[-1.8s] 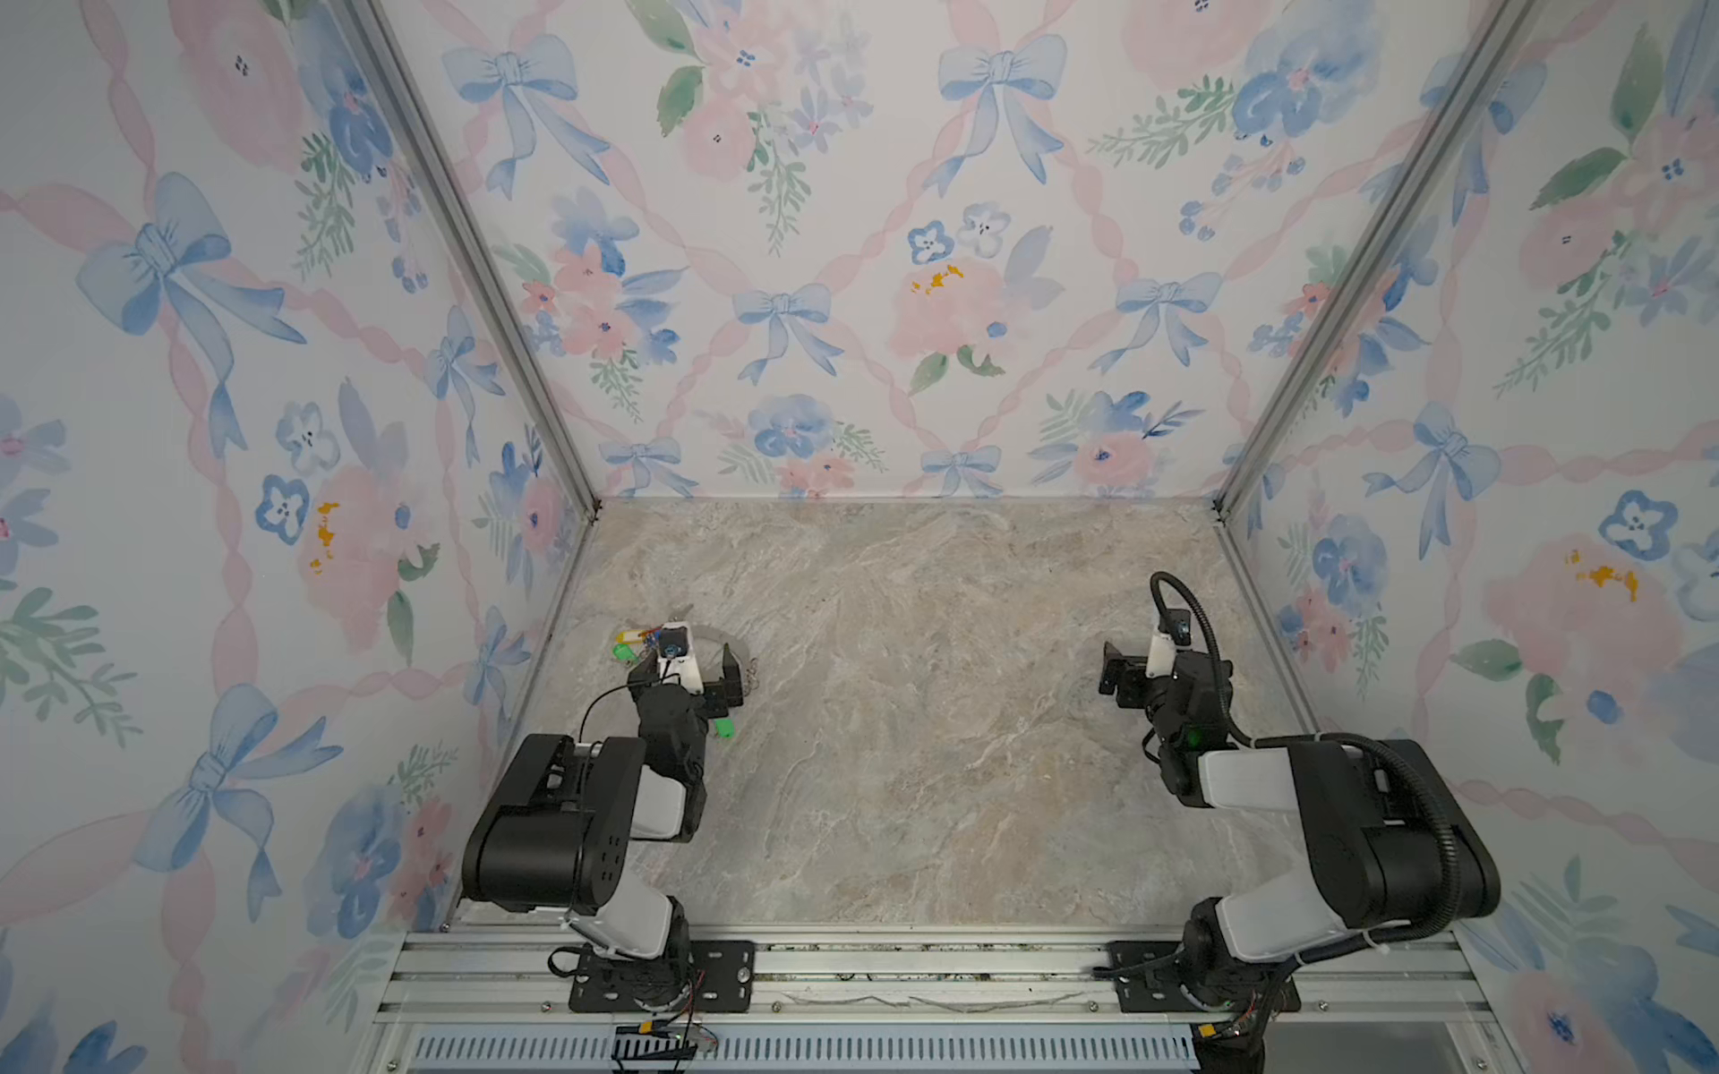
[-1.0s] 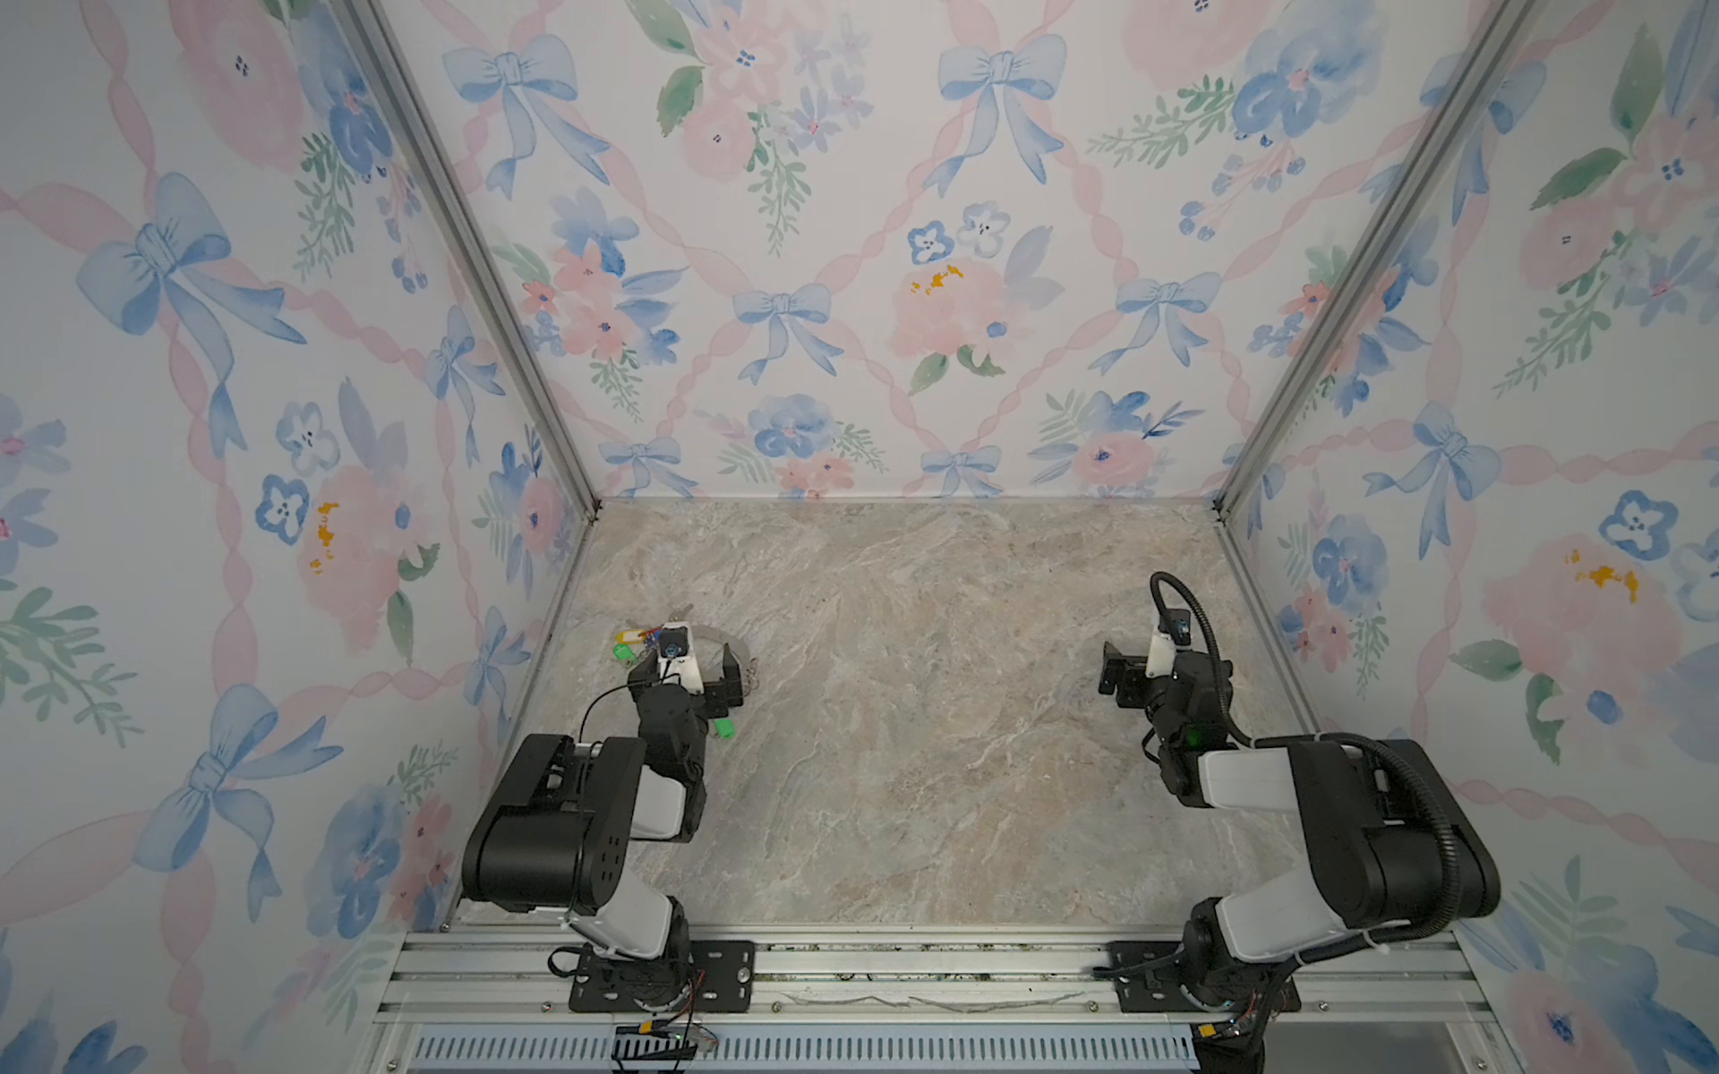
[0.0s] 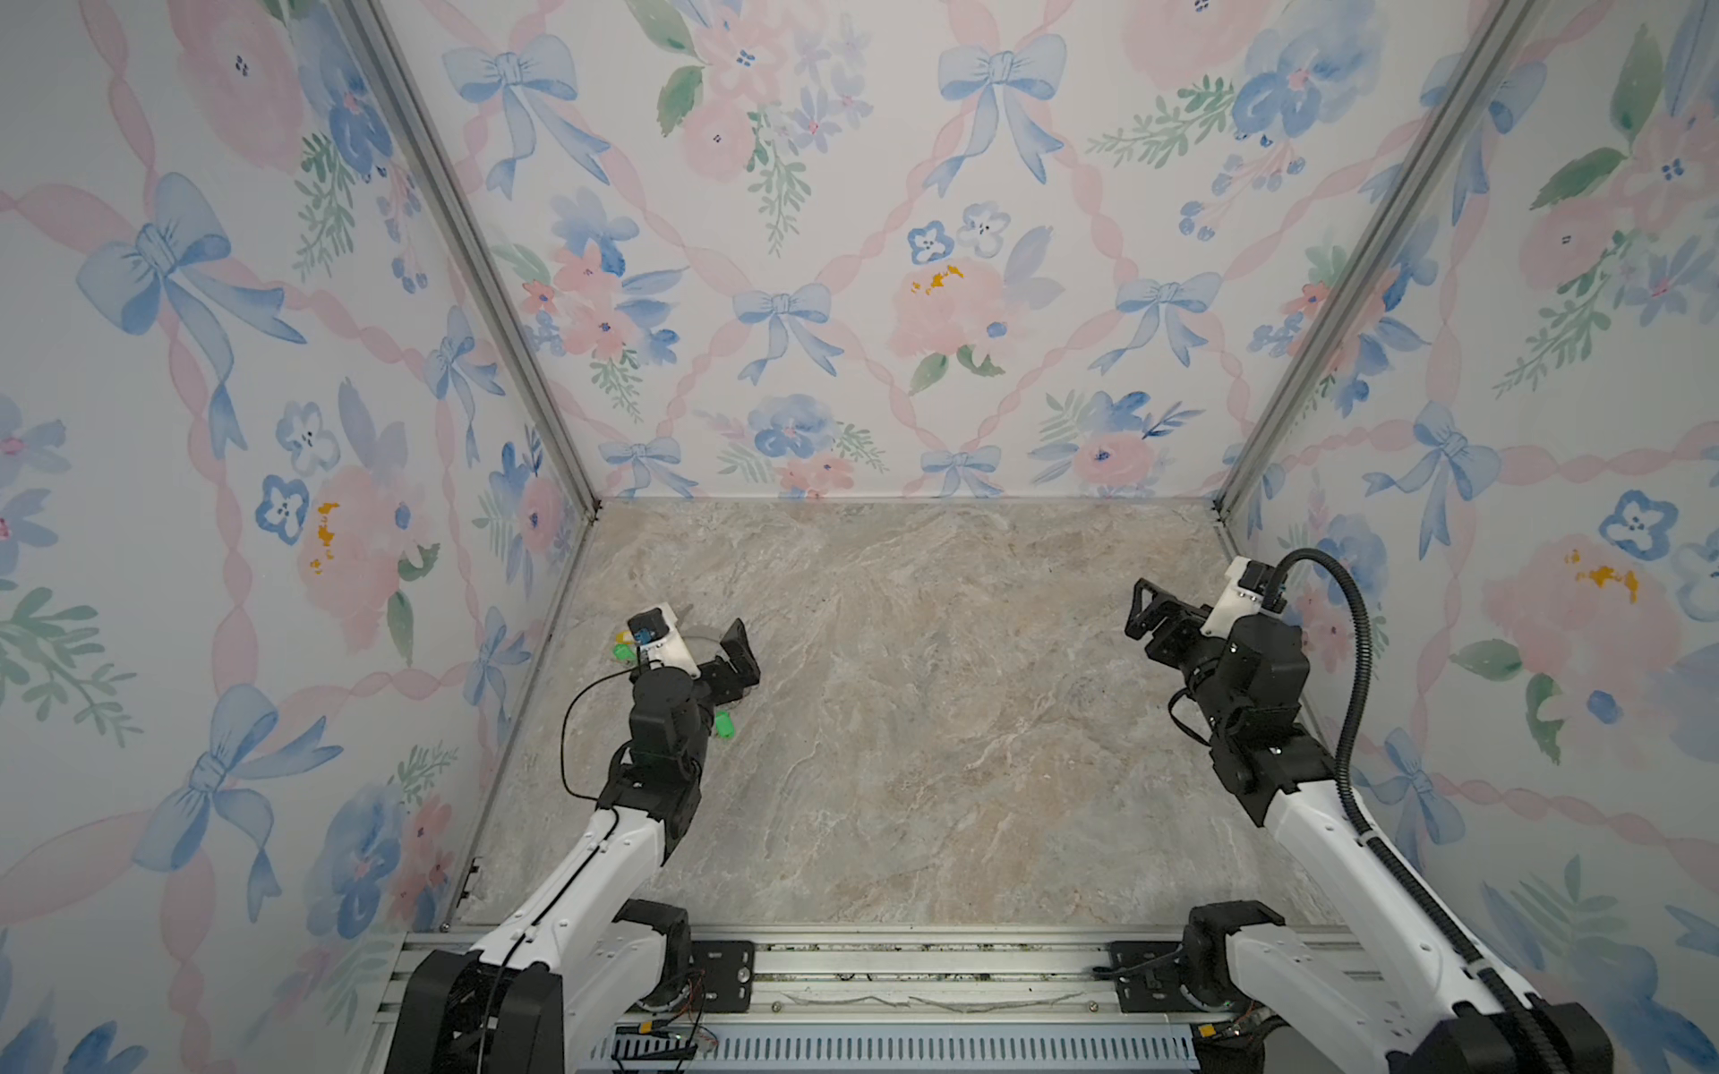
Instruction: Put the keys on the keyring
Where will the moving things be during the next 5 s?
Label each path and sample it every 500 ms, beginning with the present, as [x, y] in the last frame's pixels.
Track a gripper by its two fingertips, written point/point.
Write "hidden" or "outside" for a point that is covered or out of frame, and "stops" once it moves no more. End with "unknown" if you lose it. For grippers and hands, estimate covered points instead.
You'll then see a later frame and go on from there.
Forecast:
large metal keyring with coloured tags: [685, 661] [690, 661] [694, 661] [717, 663] [811, 673] [889, 685] [893, 689] [894, 687] [907, 686] [919, 685] [936, 685]
robot's left gripper: [673, 642]/[736, 622] [703, 641]/[762, 619] [720, 648]/[773, 625] [780, 650]/[829, 636] [912, 679]/[962, 680] [876, 654]/[928, 649] [816, 689]/[854, 676] [828, 690]/[852, 680] [837, 689]/[852, 682] [869, 685]/[882, 680] [888, 678]/[897, 675]
robot's right gripper: [1139, 584]/[1198, 608] [1093, 626]/[1148, 652] [1088, 630]/[1144, 656] [1092, 630]/[1149, 657] [1099, 631]/[1157, 659] [1086, 630]/[1146, 655] [1069, 629]/[1130, 650] stops

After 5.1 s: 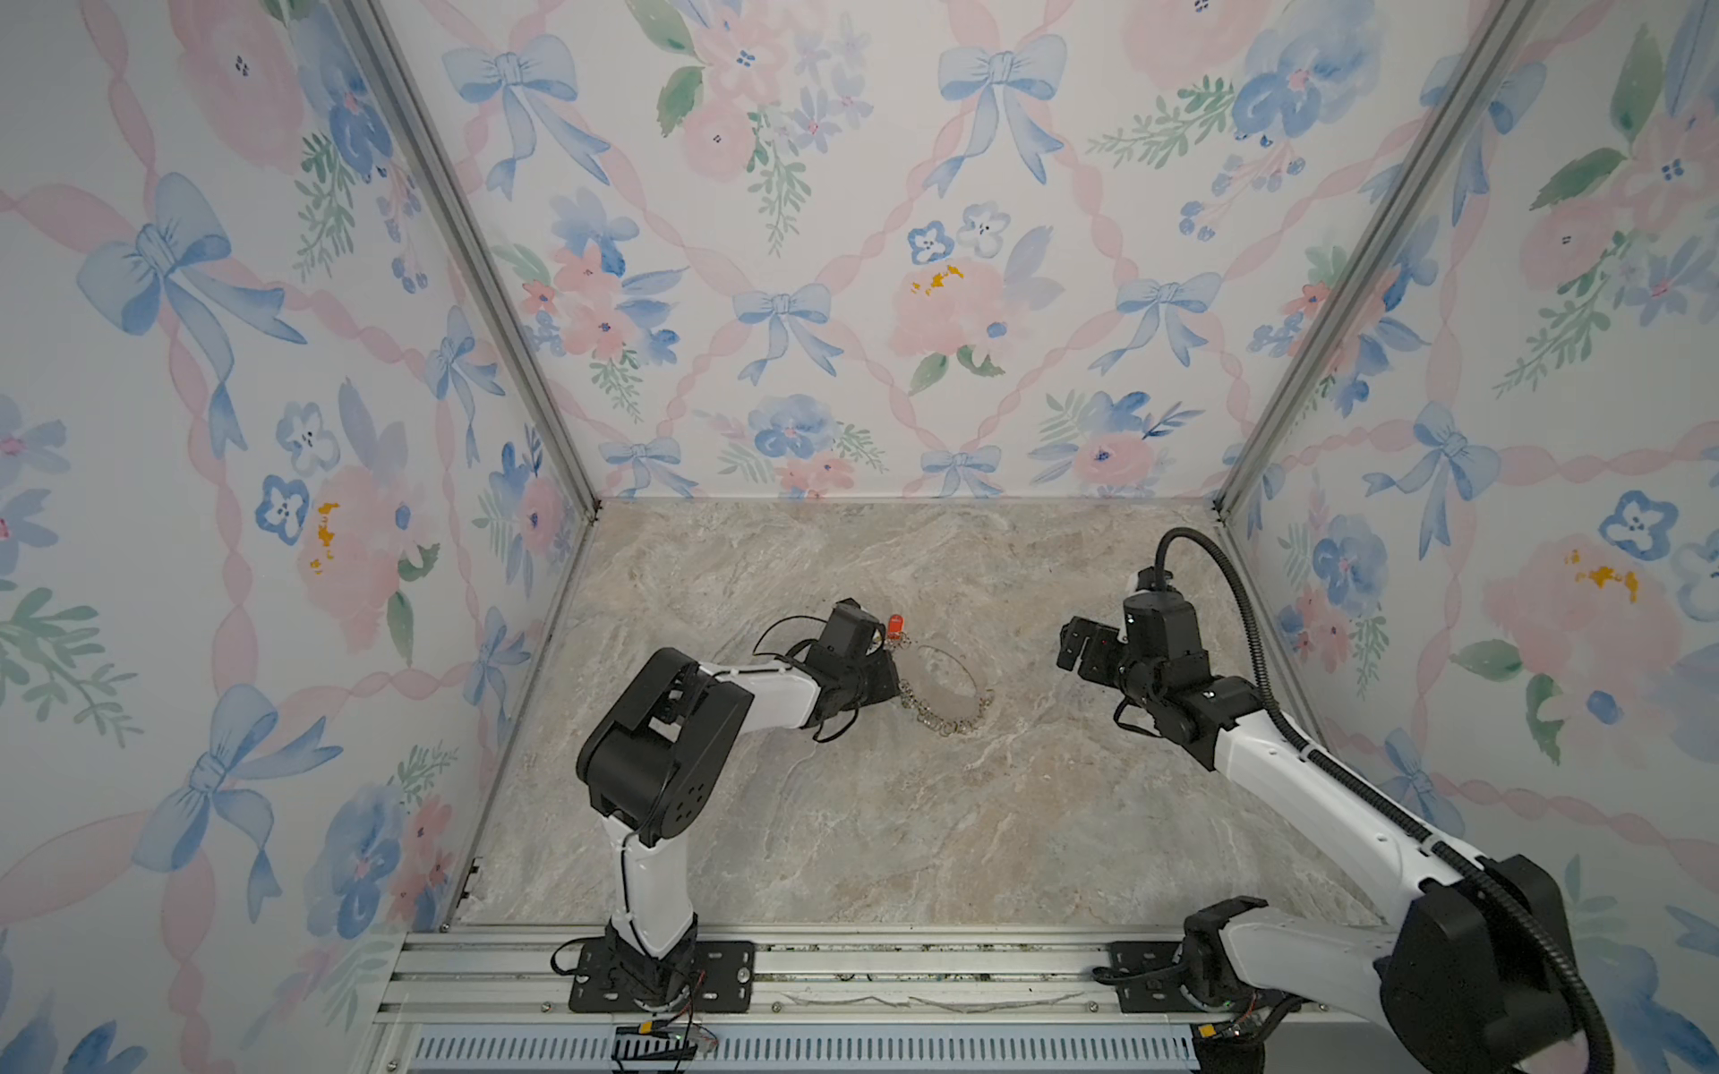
large metal keyring with coloured tags: [937, 685] [935, 685] [895, 671] [901, 669] [911, 695] [916, 760] [902, 760] [897, 768] stops
robot's left gripper: [885, 678]/[892, 676] [885, 678]/[885, 678] [840, 639]/[840, 638] [868, 629]/[869, 630] [904, 645]/[905, 646] [914, 706]/[914, 707] [911, 710]/[911, 712] [915, 721]/[915, 722] stops
robot's right gripper: [1064, 631]/[1128, 649] [1061, 631]/[1125, 649] [1030, 644]/[1094, 655] [987, 645]/[1047, 646] [978, 645]/[1030, 638] [956, 671]/[988, 646] [929, 729]/[946, 692] [926, 732]/[933, 713] [921, 739]/[924, 727] [917, 741]/[920, 732] [917, 739]/[917, 739]

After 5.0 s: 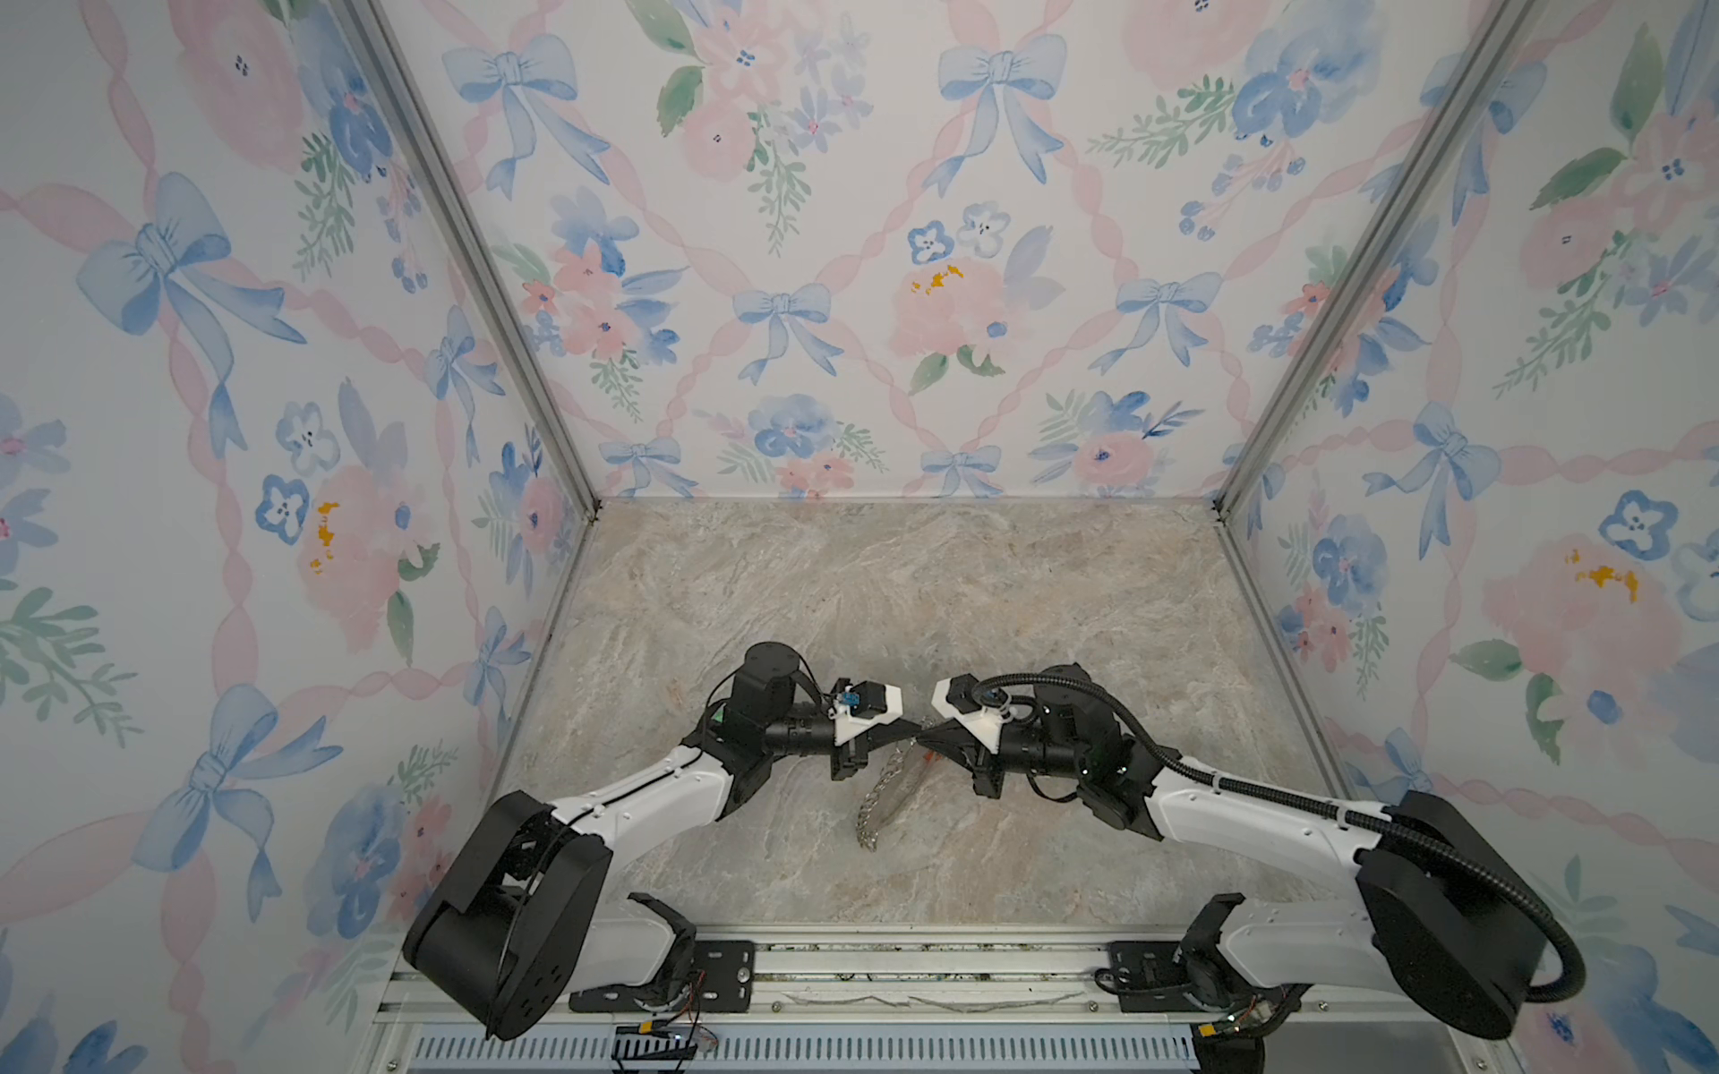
robot's right gripper: [917, 739]/[917, 739] [921, 737]/[921, 737] [921, 744]/[922, 744] [922, 751]/[922, 751] [923, 749]/[923, 749] [924, 748]/[924, 748] [924, 745]/[925, 745] [924, 738]/[924, 738] [922, 740]/[922, 740] [932, 719]/[941, 698] [922, 734]/[928, 716]

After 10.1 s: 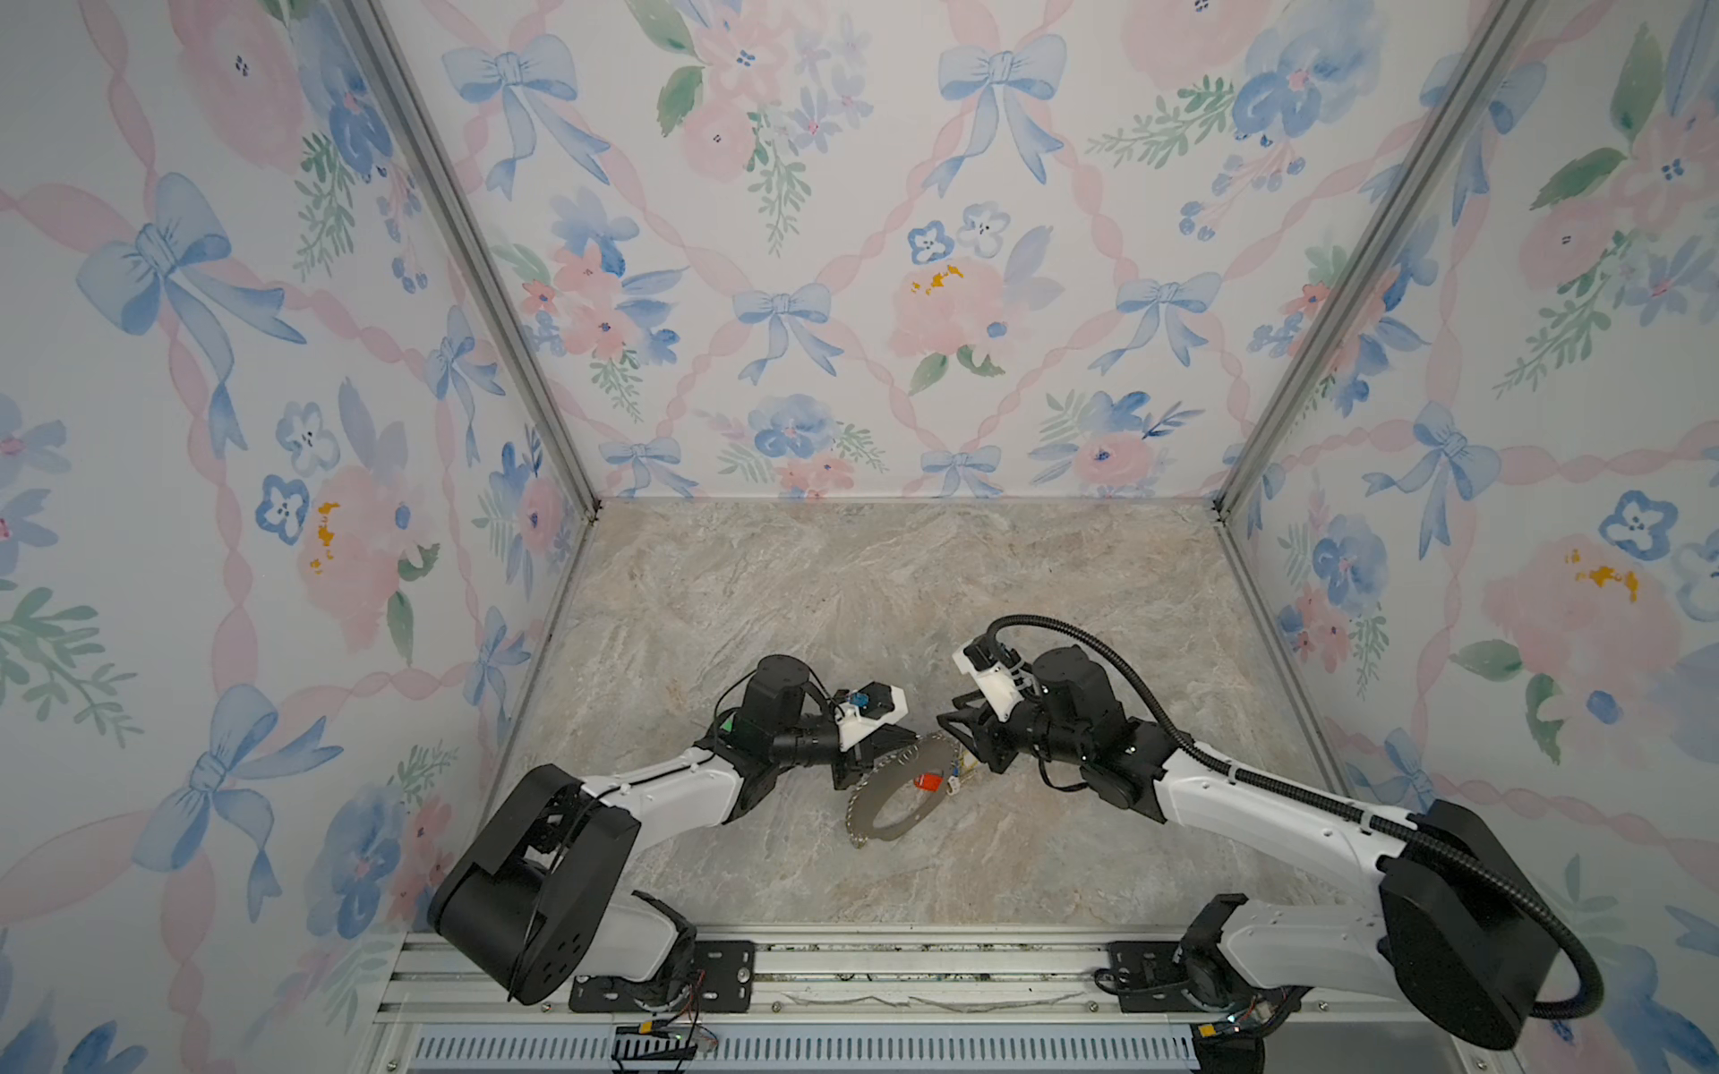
large metal keyring with coloured tags: [900, 784] [894, 771] [897, 773] [913, 777] [930, 781] [943, 784] [943, 784] [943, 784] [943, 784] [947, 793] [946, 799]
robot's left gripper: [913, 737]/[913, 738] [885, 714]/[886, 715] [867, 726]/[868, 727] [852, 724]/[865, 729] [885, 760]/[897, 765] [897, 722]/[909, 732] [908, 737]/[913, 746] [905, 734]/[910, 741] [907, 735]/[908, 736] stops
robot's right gripper: [940, 718]/[955, 703] [954, 712]/[978, 703] [937, 736]/[963, 728] [921, 759]/[952, 746] [950, 746]/[981, 736] [951, 729]/[981, 716] [954, 718]/[985, 706] [955, 719]/[986, 707] [954, 718]/[985, 705] [949, 707]/[972, 694] [934, 732]/[946, 710]

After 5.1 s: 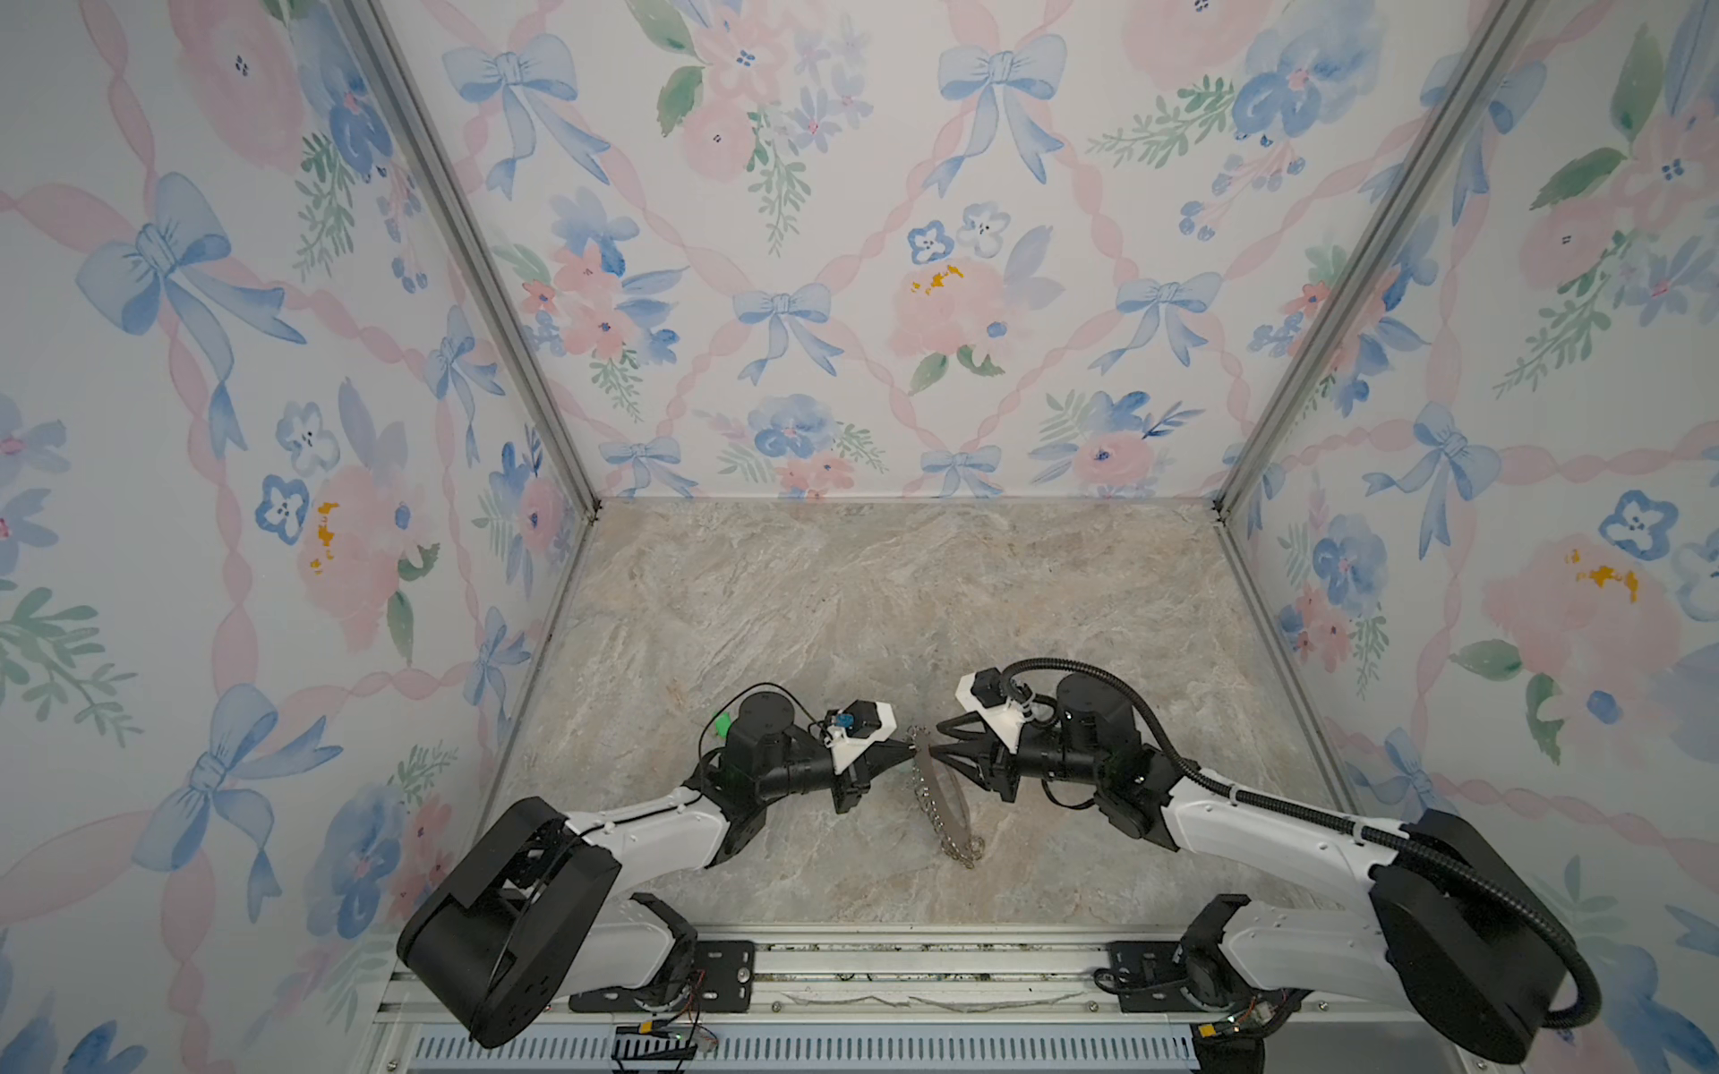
robot's right gripper: [931, 749]/[939, 728] [920, 769]/[922, 749] [918, 771]/[918, 762] [921, 766]/[921, 765] [917, 746]/[917, 746] [922, 761]/[922, 761] [915, 769]/[915, 769] [915, 768]/[916, 763] [928, 769]/[930, 750] [920, 761]/[921, 750] [918, 761]/[918, 761]

